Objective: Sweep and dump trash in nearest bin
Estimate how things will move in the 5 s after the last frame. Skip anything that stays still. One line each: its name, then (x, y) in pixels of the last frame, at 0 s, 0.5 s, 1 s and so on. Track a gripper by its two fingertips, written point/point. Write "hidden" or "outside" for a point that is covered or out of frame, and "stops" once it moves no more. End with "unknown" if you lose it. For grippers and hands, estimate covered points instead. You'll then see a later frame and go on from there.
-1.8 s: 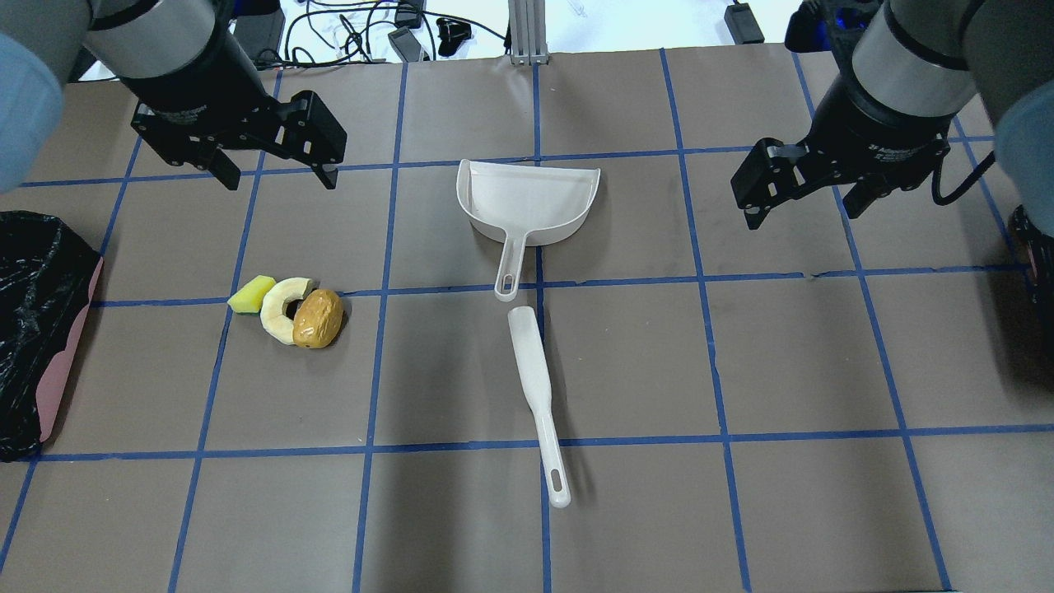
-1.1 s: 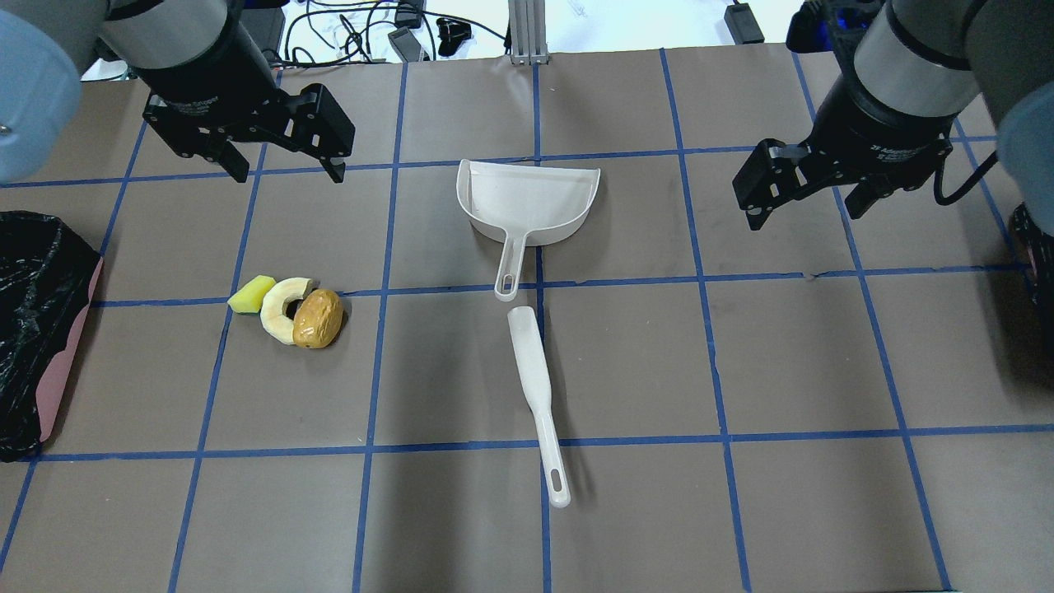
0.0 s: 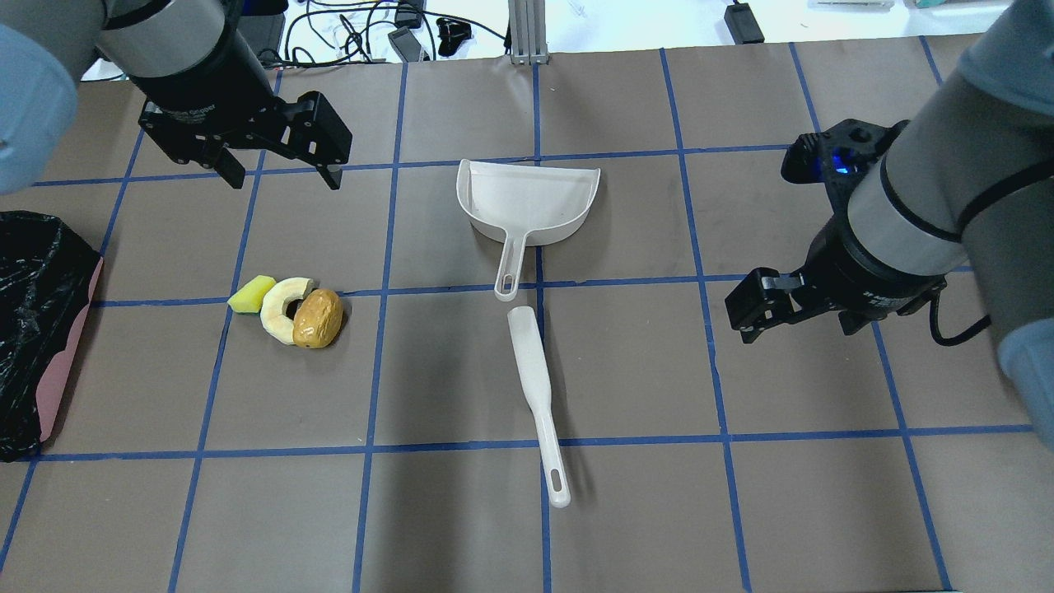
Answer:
robot's left gripper: (248, 183)/(336, 183) (247, 183)/(335, 183) (246, 182)/(334, 182) (256, 141)/(340, 139) (265, 113)/(346, 111) (284, 118)/(362, 111) (371, 126)/(438, 110) (447, 207)/(509, 199) (478, 255)/(536, 255) (497, 269)/(552, 271) (515, 268)/(535, 269)
robot's right gripper: (745, 333)/(837, 327) (687, 387)/(778, 382) (631, 428)/(717, 422) (587, 437)/(668, 432) (577, 457)/(656, 453) (575, 460)/(653, 457) (563, 459)/(640, 457) (532, 474)/(606, 466) (516, 479)/(585, 466) (522, 478)/(584, 465) (528, 480)/(582, 469)

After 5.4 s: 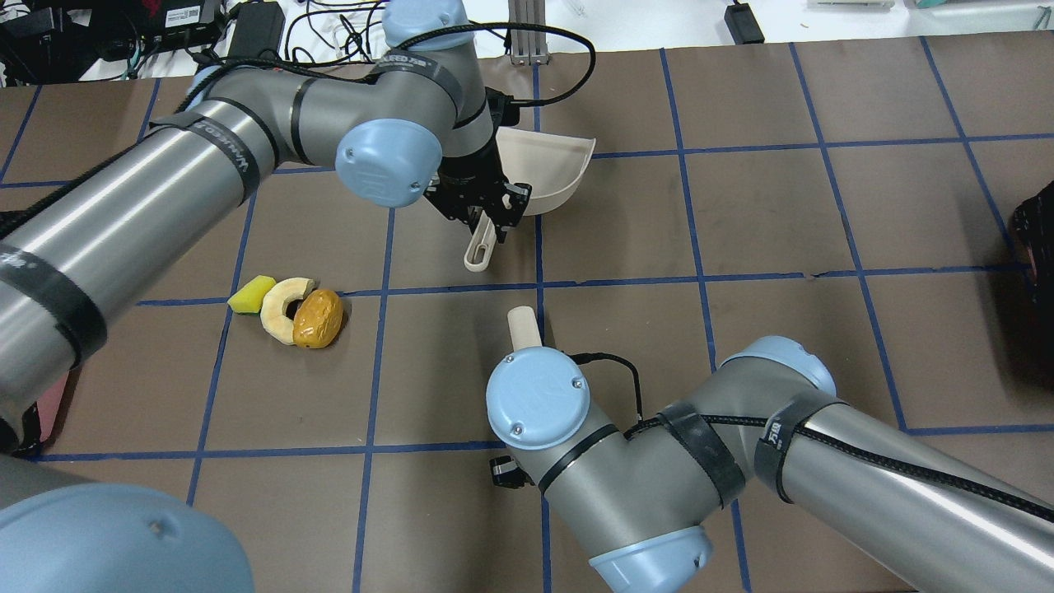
white dustpan: (522, 181) (448, 154) (319, 173) (193, 218) (102, 270) (131, 291) (149, 297) (156, 299) (160, 296) stops
white hand brush: (537, 400) (537, 400) (535, 392) (532, 367) (529, 328) (537, 276) (554, 231) (559, 201) (557, 178) (533, 181) (498, 190)
robot's left gripper: (484, 239)/(505, 241) (391, 210)/(412, 215) (235, 220)/(251, 231) (42, 250)/(43, 268) outside (23, 273)/(14, 291) (47, 280)/(38, 298) (56, 277)/(46, 294) (58, 272)/(48, 290) (62, 274)/(53, 292) (67, 278)/(58, 296)
robot's right gripper: (538, 479)/(575, 471) (544, 475)/(567, 470) (545, 472)/(564, 468) (531, 438)/(551, 435) (528, 402)/(548, 400) (534, 353)/(556, 351) (553, 314)/(575, 313) (550, 285)/(571, 284) (545, 266)/(565, 265) (537, 265)/(557, 264) (482, 273)/(501, 273)

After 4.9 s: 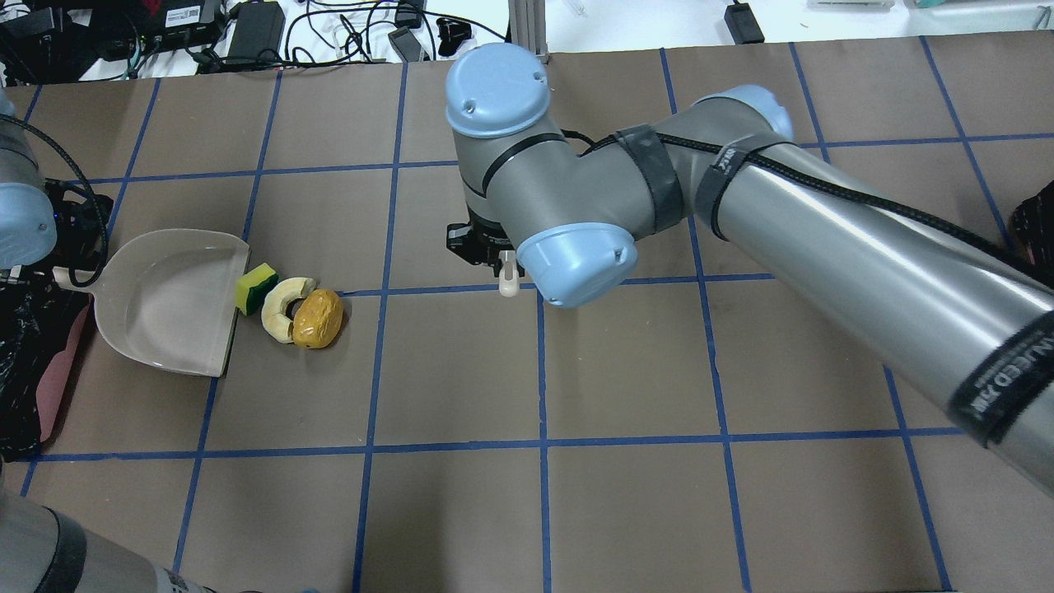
white hand brush: (514, 184) (451, 208) (409, 243) (376, 287) (344, 320) (310, 328) (269, 327) (234, 328) (202, 330) (181, 334) (194, 315)
yellow-green sponge: (255, 288) (255, 288) (255, 288) (255, 288) (255, 288) hidden (234, 271) (211, 267) (194, 269) (178, 268) hidden
robot's right gripper: (497, 270)/(517, 270) (429, 280)/(448, 281) (399, 303)/(418, 304) (357, 353)/(375, 354) (331, 384)/(350, 385) (292, 396)/(310, 397) (243, 385)/(262, 388) (208, 396)/(228, 399) (173, 395)/(194, 398) (147, 402)/(168, 406) (153, 387)/(175, 391)

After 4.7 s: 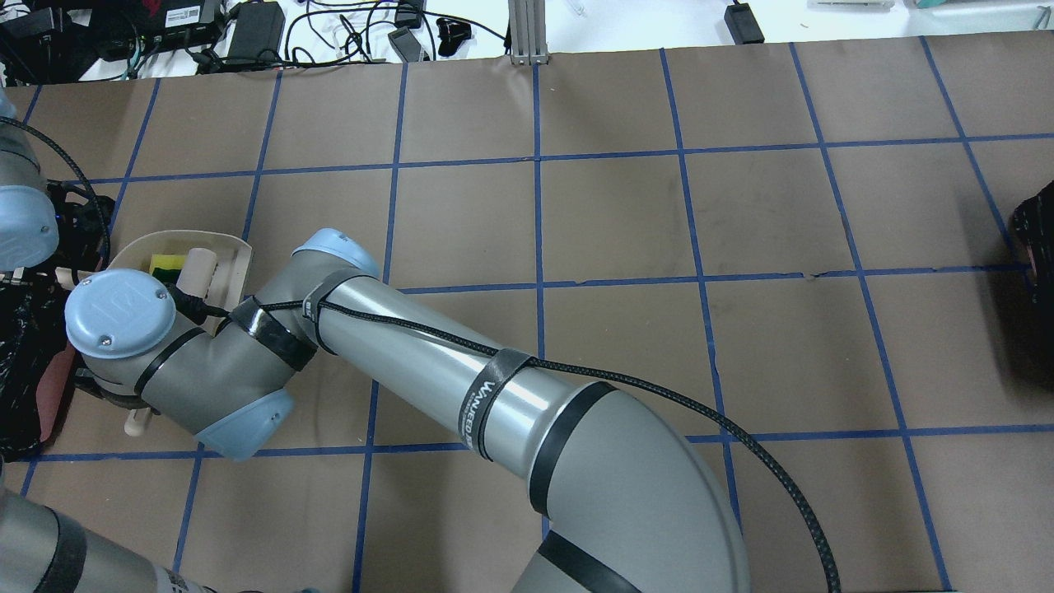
white dustpan: (165, 300) (166, 298) (176, 287) (186, 275) (185, 252) (129, 237) (57, 239) (7, 244) hidden hidden hidden
white hand brush: (171, 336) (228, 302) (350, 306) (464, 320) (523, 364) (546, 390) (554, 406) (558, 416) (560, 418) (553, 413) (545, 411)
yellow-green sponge: (171, 267) hidden hidden (197, 250) (197, 230) (137, 216) hidden hidden hidden hidden hidden
pale yellow curved food piece: hidden hidden hidden (178, 288) (184, 271) (130, 256) hidden hidden hidden hidden hidden
golden-brown bread roll: hidden hidden hidden (211, 318) (213, 295) (148, 281) hidden hidden hidden hidden hidden
robot's left gripper: (69, 278)/(60, 295) (69, 278)/(61, 295) (70, 276)/(62, 293) (90, 266)/(84, 284) (100, 261)/(95, 279) (49, 261)/(44, 279) outside outside outside outside outside
robot's right gripper: (138, 401)/(160, 405) (189, 363)/(210, 366) (308, 365)/(329, 367) (450, 390)/(471, 390) (518, 443)/(539, 443) (543, 466)/(564, 466) (544, 476)/(565, 476) (553, 494)/(574, 493) (554, 496)/(575, 495) (550, 491)/(570, 490) (537, 483)/(557, 483)

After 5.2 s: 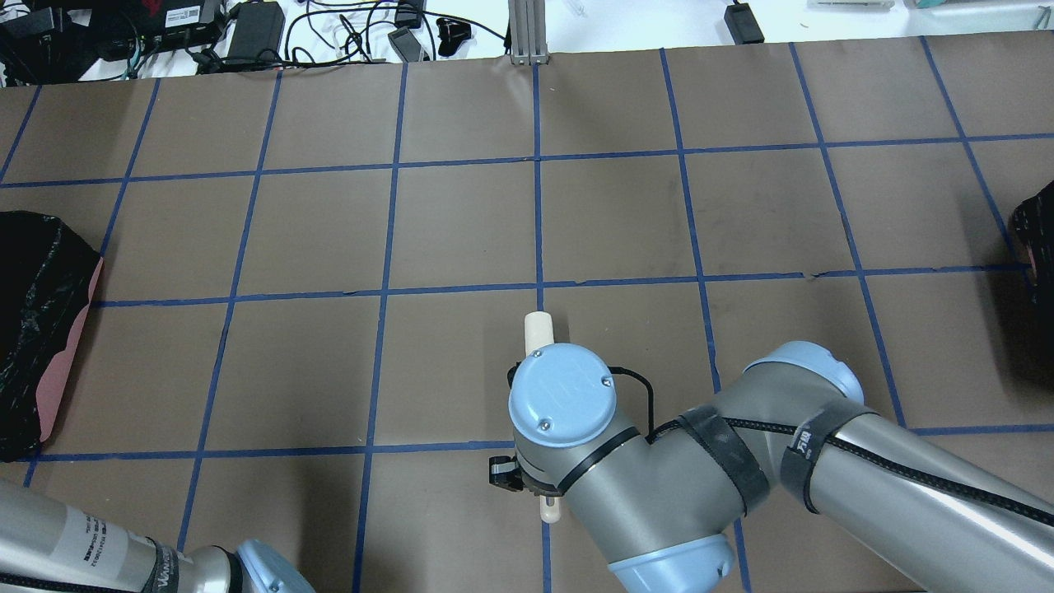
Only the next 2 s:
robot's right gripper: (538, 487)/(558, 487) (542, 493)/(562, 493) (537, 490)/(562, 489) (505, 479)/(576, 477) (496, 441)/(573, 435)

